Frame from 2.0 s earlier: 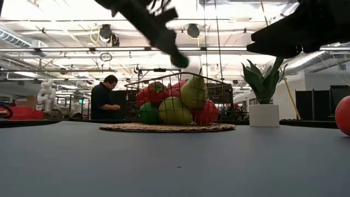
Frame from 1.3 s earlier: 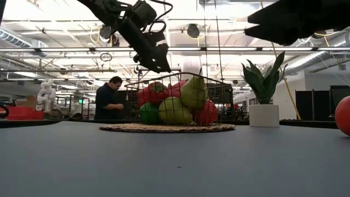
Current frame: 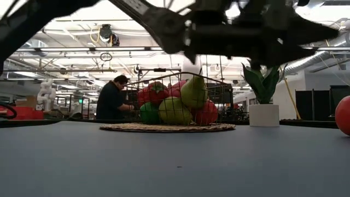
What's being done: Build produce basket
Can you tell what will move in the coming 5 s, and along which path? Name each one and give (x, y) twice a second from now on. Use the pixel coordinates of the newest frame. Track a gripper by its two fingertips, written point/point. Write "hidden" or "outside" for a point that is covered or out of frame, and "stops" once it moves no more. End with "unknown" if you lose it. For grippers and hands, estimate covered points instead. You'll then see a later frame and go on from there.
orange-red round fruit: (349, 115) (349, 115) (349, 115) (316, 89) (283, 62) (243, 52) (216, 57) (202, 81) (200, 89) stops
robot's left gripper: (315, 49)/(337, 30) outside outside outside (293, 46)/(310, 46) (220, 65)/(228, 67) (206, 56)/(213, 56) (197, 79)/(203, 80) (196, 84)/(204, 85) (228, 24)/(236, 14) (263, 16)/outside

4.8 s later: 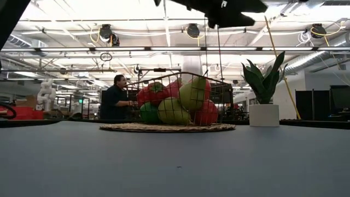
large red apple: hidden hidden hidden hidden hidden hidden hidden (348, 55) (321, 50) (275, 42) (230, 34)
robot's left gripper: (254, 22)/(265, 9) (286, 30)/(305, 10) outside outside outside outside outside outside (324, 22)/(341, 11) (279, 12)/(289, 3) (220, 17)/(226, 11)

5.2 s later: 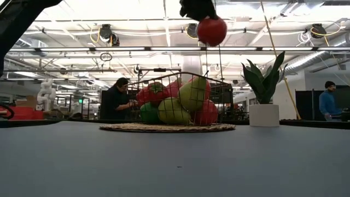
large red apple: (212, 31) (188, 66) (176, 81) stops
small red apple: hidden hidden hidden hidden hidden hidden hidden hidden (143, 42) (160, 74) (161, 78)
robot's left gripper: (212, 23)/(218, 18) (188, 65)/(193, 66) (177, 63)/(184, 64) (129, 25)/(134, 18) outside outside outside (17, 84)/(8, 67) (138, 40)/(145, 38) (156, 72)/(164, 68) (154, 73)/(166, 68)
robot's right gripper: outside outside outside outside outside outside outside outside outside outside/(266, 0) outside

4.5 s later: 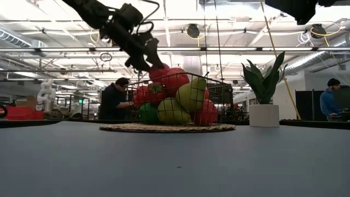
small red apple: (160, 74) (161, 78) (162, 81) stops
robot's left gripper: (156, 72)/(164, 68) (154, 73)/(166, 68) (160, 48)/(170, 39) (167, 25)/(176, 9) (137, 29)/(145, 13) (120, 34)/(120, 34) (105, 30)/(105, 30) (102, 30)/(102, 30) (96, 40)/(96, 40) (87, 51)/(87, 51) (85, 49)/(84, 49)
robot's right gripper: outside/(266, 0) outside outside outside/(266, 2) outside outside (298, 7)/(298, 7) (286, 23)/(286, 23) (278, 45)/(278, 45) (279, 54)/(279, 54) (270, 54)/(270, 54)

